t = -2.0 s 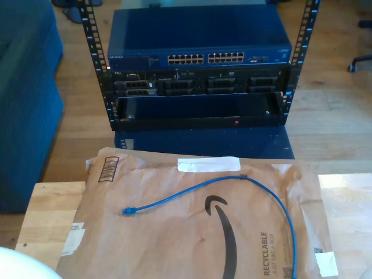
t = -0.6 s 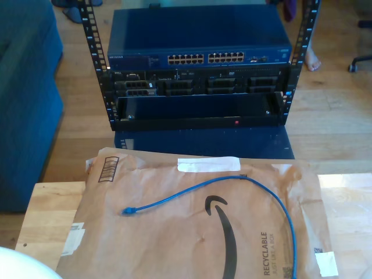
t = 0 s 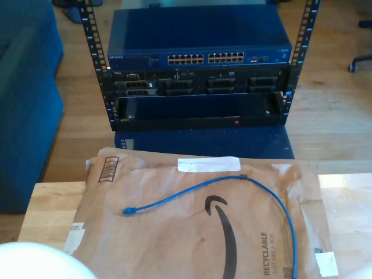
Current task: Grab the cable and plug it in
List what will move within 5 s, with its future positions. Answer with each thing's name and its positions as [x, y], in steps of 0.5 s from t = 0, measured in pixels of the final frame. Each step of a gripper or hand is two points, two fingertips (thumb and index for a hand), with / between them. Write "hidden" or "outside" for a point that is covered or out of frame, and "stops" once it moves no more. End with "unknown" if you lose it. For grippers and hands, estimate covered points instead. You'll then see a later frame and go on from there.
blue ethernet cable: [251, 180] [251, 180] [251, 180] [251, 180] [251, 180] [251, 180] [251, 180] [251, 180] [251, 180] [251, 182] [263, 180]
robot's left gripper: outside outside outside/[6, 250] [45, 250]/[48, 216] [76, 241]/[80, 210] [84, 241]/[87, 211] [84, 240]/[86, 210] [85, 244]/[86, 214] [85, 246]/[87, 216] [85, 246]/[86, 216] [81, 225]/[84, 195]
robot's right gripper: outside outside outside [211, 175]/[219, 209] [177, 174]/[181, 207] [154, 191]/[162, 221] [153, 191]/[158, 219] [151, 194]/[157, 222] [152, 198]/[159, 224] [151, 206]/[154, 218] [162, 183]/[162, 186]

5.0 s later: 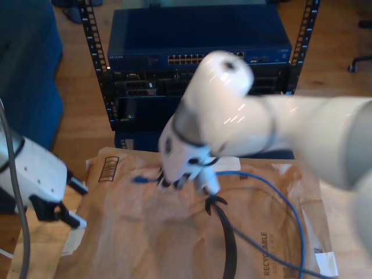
blue ethernet cable: [263, 180] [286, 167] [298, 159] [294, 158] [289, 156] [283, 156] [276, 156] [270, 156] [273, 155] [272, 147] [260, 152]
robot's left gripper: [81, 225]/[84, 195] [173, 131]/[176, 99] [198, 92]/[205, 61] [202, 82]/[208, 59] [197, 75]/[200, 60] [198, 75]/[201, 63] [199, 74]/[201, 65] [201, 72]/[202, 68] [202, 74]/[203, 71] [177, 63]/[180, 63] [158, 64]/[161, 64]
robot's right gripper: [162, 183]/[162, 186] [242, 125]/[242, 128] [240, 94]/[240, 96] [237, 90]/[237, 93] [236, 93]/[236, 96] [236, 98]/[236, 100] [236, 97]/[236, 100] [236, 97]/[236, 100] [251, 57]/[252, 102] [287, 7]/[280, 69] [206, 14]/[203, 80]

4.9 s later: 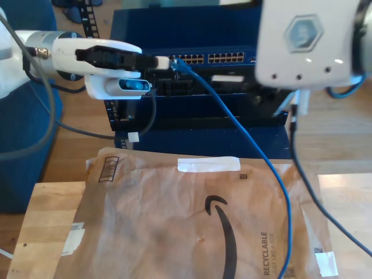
blue ethernet cable: [261, 153] [256, 151] [251, 149] [248, 147] [250, 147] [267, 144] [287, 143] [310, 154] [323, 169] [331, 177] [329, 176]
robot's left gripper: [165, 64]/[169, 65] [151, 60]/[155, 61] [147, 63]/[151, 63] [148, 62]/[152, 63] [148, 62]/[152, 63] [147, 61]/[151, 62] [129, 57]/[156, 62] [71, 100]/[90, 96] outside outside outside
robot's right gripper: [225, 10]/[220, 76] [169, 36]/[170, 99] [174, 37]/[173, 85] [164, 44]/[164, 82] [162, 50]/[161, 77] [162, 53]/[161, 75] [164, 53]/[164, 62] [220, 54]/[219, 62] [258, 72]/[257, 78] [283, 79]/[284, 85] [261, 79]/[262, 85]

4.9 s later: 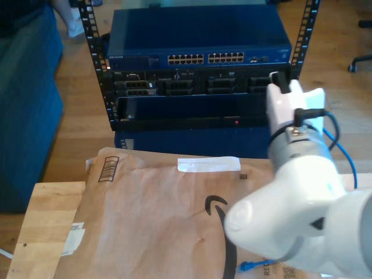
blue ethernet cable: [331, 177] [320, 173] [319, 173] [316, 175] [314, 179] [316, 179] [315, 179] [311, 177] [296, 167] [282, 162] [289, 158]
robot's right gripper: [275, 80]/[275, 86] [252, 83]/[253, 88] [252, 84]/[253, 89] [249, 85]/[250, 90] [238, 84]/[239, 89] [239, 84]/[240, 90] [237, 94]/[238, 99] [233, 89]/[234, 95] [201, 94]/[203, 99] [191, 86]/[193, 90] [212, 76]/[214, 81]

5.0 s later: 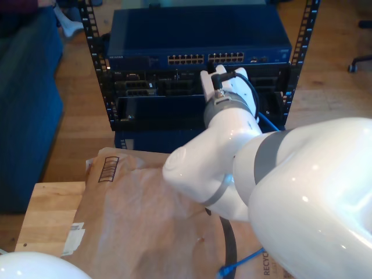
blue ethernet cable: [289, 158] [293, 162] [291, 162] [288, 162] [286, 163] [276, 163] [276, 154] [275, 150] [275, 149] stops
human hand: [53, 1]/[55, 5] [63, 3]/[66, 8] outside outside outside outside outside outside outside outside outside
robot's right gripper: [212, 76]/[214, 81] [214, 84]/[216, 89] [209, 71]/[211, 76] [216, 83]/[217, 88] [236, 78]/[236, 82] [232, 71]/[231, 75] [244, 64]/[243, 68] [246, 61]/[246, 65] [241, 61]/[241, 64] [245, 61]/[244, 65] [242, 59]/[241, 63]

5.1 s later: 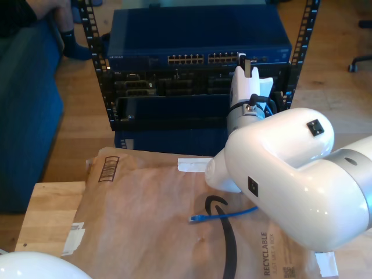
human hand: outside outside outside outside [60, 1]/[63, 5] outside outside outside [92, 39]/[91, 45] [101, 36]/[98, 43] [87, 51]/[84, 57]
robot's right gripper: [241, 59]/[241, 63] [244, 59]/[243, 62] [244, 57]/[243, 60] [241, 56]/[241, 60] [240, 58]/[240, 62] [239, 58]/[237, 70] [241, 62]/[240, 75] [242, 60]/[240, 72] [246, 61]/[245, 73] [247, 63]/[246, 69] [245, 65]/[244, 68]

